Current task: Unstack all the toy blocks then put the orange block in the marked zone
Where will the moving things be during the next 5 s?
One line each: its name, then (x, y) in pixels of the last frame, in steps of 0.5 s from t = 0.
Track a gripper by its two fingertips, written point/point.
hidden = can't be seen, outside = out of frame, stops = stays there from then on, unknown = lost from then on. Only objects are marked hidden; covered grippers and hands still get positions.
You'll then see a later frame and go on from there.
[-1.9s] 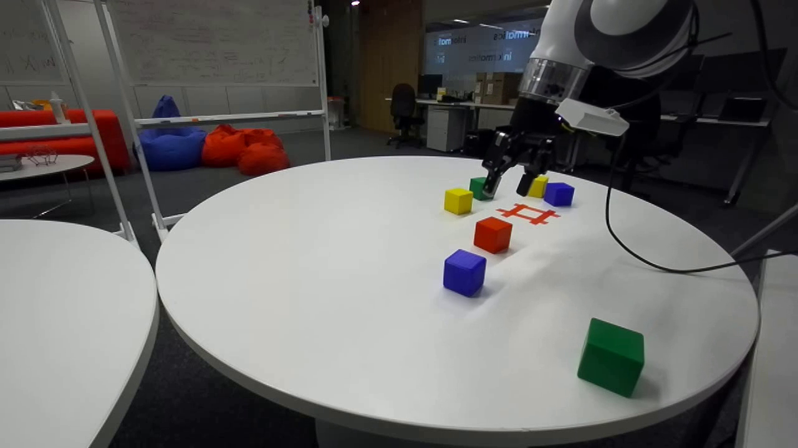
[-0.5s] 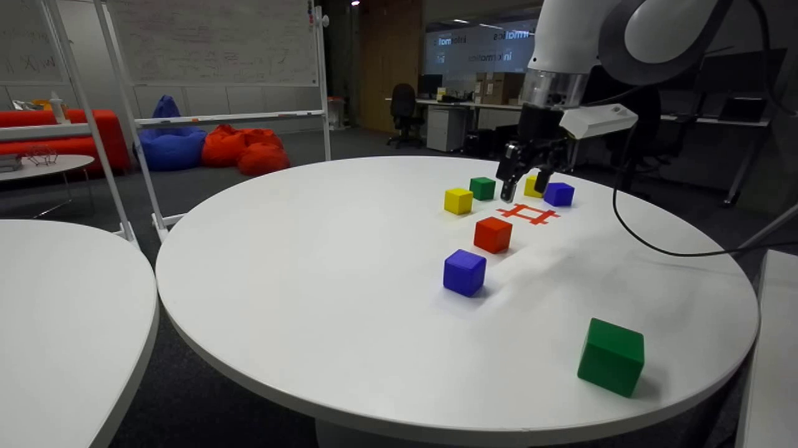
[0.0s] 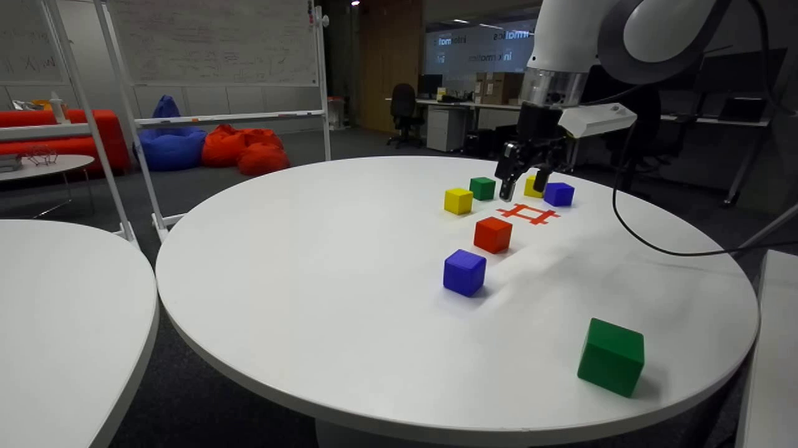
gripper: (535, 191)/(505, 200) (531, 196)/(501, 207) (521, 202)/(493, 214) (520, 202)/(492, 214) (517, 208)/(489, 221) (510, 214)/(482, 228) (510, 214)/(483, 228) (512, 215)/(484, 229) stops

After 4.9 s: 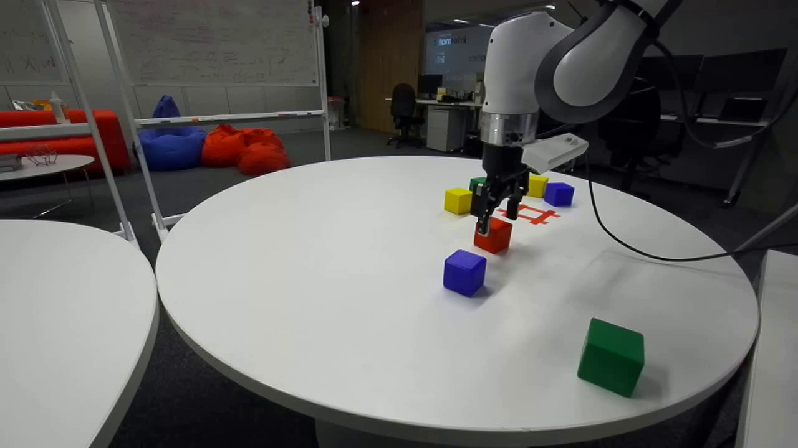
orange-red cube block: (493, 235) (493, 235) (493, 235) (493, 235) (493, 235) (493, 235) (493, 235) (493, 235) (495, 233) (499, 229) (509, 223)
gripper: (510, 219)/(484, 234) (509, 221)/(484, 236) (506, 225)/(480, 240) (504, 225)/(479, 241) (504, 225)/(479, 241) (505, 225)/(479, 241) (501, 231)/(483, 242) (499, 232)/(484, 241) (499, 231)/(484, 241) (506, 227)/(490, 235) (517, 221)/(501, 226)

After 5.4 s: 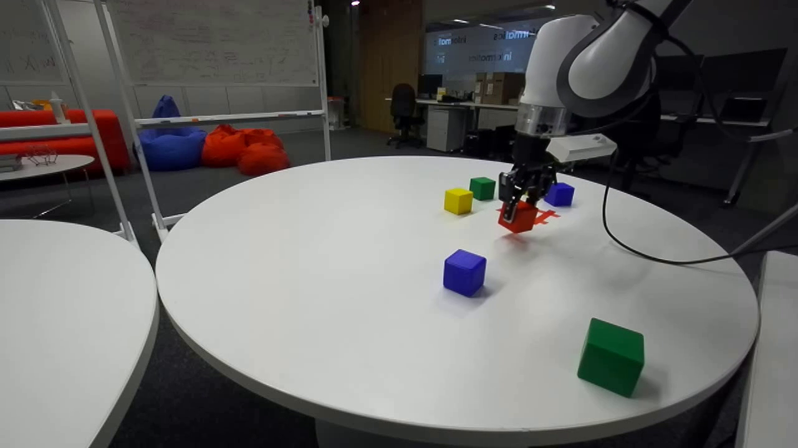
orange-red cube block: (517, 217) (517, 216) (514, 217) (510, 220) (510, 218) (514, 210) (521, 197) (527, 188) (527, 187) (532, 186) (542, 184)
gripper: (526, 216)/(509, 221) (527, 214)/(510, 218) (519, 218)/(503, 223) (518, 219)/(502, 225) (518, 219)/(502, 225) (520, 211)/(503, 215) (528, 199)/(510, 199) (536, 192)/(518, 189) (536, 190)/(517, 187) (537, 191)/(518, 188) (555, 185)/(538, 185)

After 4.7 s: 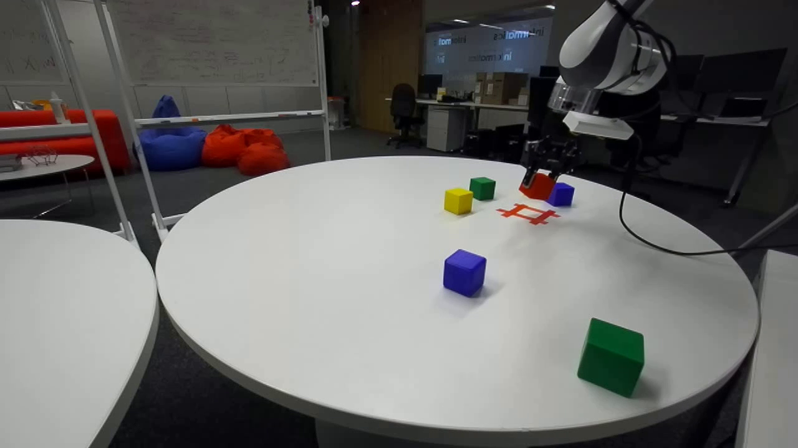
orange-red cube block: (537, 185) (547, 183) (554, 187) (559, 190) (559, 191) (557, 194) (553, 194) (551, 191) (538, 187) (532, 186) (531, 190)
gripper: (545, 189)/(527, 187) (557, 185)/(539, 185) (557, 186)/(540, 187) (568, 191)/(551, 195) (568, 191)/(551, 195) (563, 193)/(551, 201) (559, 191)/(548, 200) (557, 189)/(544, 197) (545, 186)/(532, 192) (536, 185)/(523, 192) (537, 186)/(524, 193)

